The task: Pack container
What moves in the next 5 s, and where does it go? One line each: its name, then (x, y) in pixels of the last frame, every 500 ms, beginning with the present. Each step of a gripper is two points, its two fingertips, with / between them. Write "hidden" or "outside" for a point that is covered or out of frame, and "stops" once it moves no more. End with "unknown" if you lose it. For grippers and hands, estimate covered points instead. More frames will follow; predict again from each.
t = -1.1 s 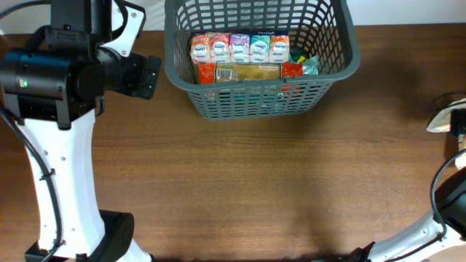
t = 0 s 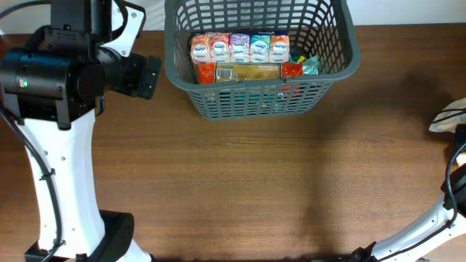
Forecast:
beige plastic food pouch: (459, 131) (439, 101) (426, 2) (365, 29) (304, 55) (268, 71) stops
robot's right gripper: outside (437, 109)/(437, 109) outside (271, 20)/(271, 20) (268, 63)/(279, 52) outside (451, 4)/outside (450, 3)/outside (389, 61)/(444, 51) (340, 169)/(385, 158) (336, 168)/(377, 161)

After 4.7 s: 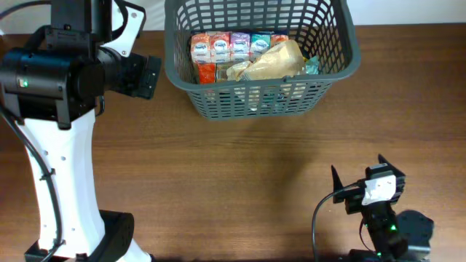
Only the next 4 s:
robot's left gripper: (100, 55)/(151, 72) (100, 55)/(151, 72) (100, 55)/(151, 72) (101, 55)/(153, 72) (59, 115)/(123, 125) (89, 149)/(139, 147) (99, 162)/(143, 158) (105, 165)/(147, 161) (105, 165)/(147, 161)
robot's right gripper: (334, 166)/(376, 156) (336, 168)/(377, 162) (332, 172)/(371, 166) stops

